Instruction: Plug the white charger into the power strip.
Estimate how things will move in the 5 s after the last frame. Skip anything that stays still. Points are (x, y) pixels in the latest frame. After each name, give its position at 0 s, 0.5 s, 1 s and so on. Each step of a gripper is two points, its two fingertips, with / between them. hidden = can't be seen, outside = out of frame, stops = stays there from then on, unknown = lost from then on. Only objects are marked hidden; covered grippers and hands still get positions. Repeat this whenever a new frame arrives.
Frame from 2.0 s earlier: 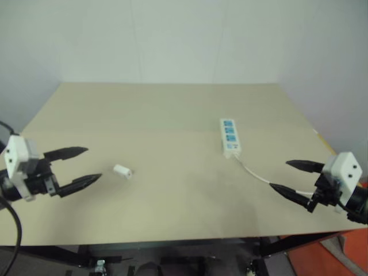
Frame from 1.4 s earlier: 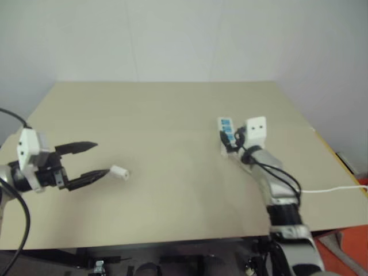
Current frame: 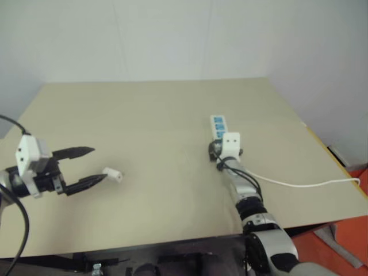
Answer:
white power strip with blue sockets: (220, 135) (220, 135) (219, 136) (219, 135) (190, 155) (176, 183) (174, 186) (173, 186) (172, 189) stops
left gripper: (95, 149)/(108, 174) (96, 149)/(108, 174) (96, 148)/(109, 173) (97, 148)/(110, 173) (102, 146)/(113, 172) (107, 147)/(116, 173) (120, 149)/(120, 178) (132, 149)/(116, 174) (133, 156)/(111, 176) (136, 159)/(111, 177) (137, 161)/(112, 179)
right gripper: (212, 143)/(235, 141) (212, 143)/(232, 140) (212, 142)/(229, 140) (212, 142)/(228, 140) (196, 170)/(210, 153) (188, 197)/(194, 174) (186, 199)/(191, 176) (186, 198)/(190, 176) stops

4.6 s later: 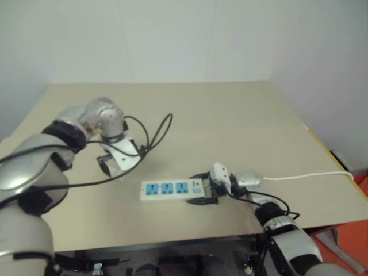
white charger: (116, 175) (116, 175) (116, 175) (116, 175) (117, 173) (119, 171) (121, 169) (162, 150) (185, 152) (185, 171) (186, 183)
left gripper: (137, 160)/(112, 178) (137, 161)/(112, 180) (135, 163)/(112, 182) (131, 167)/(112, 184) (127, 170)/(116, 184) (127, 169)/(120, 181) (128, 168)/(123, 177) (169, 146)/(167, 156) (194, 145)/(193, 156) (194, 162)/(194, 173) (194, 175)/(194, 185)

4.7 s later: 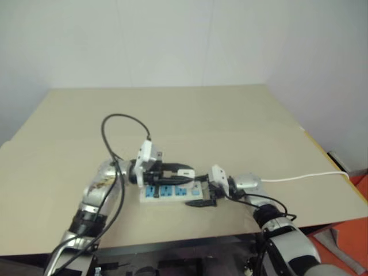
white charger: (186, 178) (186, 187) (185, 187) (183, 187) (181, 187) (180, 188) (180, 189) (181, 189) (181, 189) (181, 189) (187, 189)
left gripper: (194, 169)/(194, 179) (194, 178)/(194, 189) (193, 179)/(193, 189) (191, 179)/(191, 189) (189, 180)/(189, 189) (188, 181)/(188, 190) (188, 182)/(188, 191) (187, 181)/(187, 195) (185, 181)/(186, 203) (161, 165)/(160, 190) (150, 158)/(149, 185)
right gripper: (185, 204)/(188, 180) (185, 204)/(188, 180) (185, 204)/(188, 180) (184, 204)/(188, 180) (184, 204)/(187, 180) (184, 204)/(187, 180) (184, 204)/(187, 181) (184, 204)/(187, 181) (184, 204)/(187, 181) (184, 204)/(186, 181) (193, 205)/(195, 181)

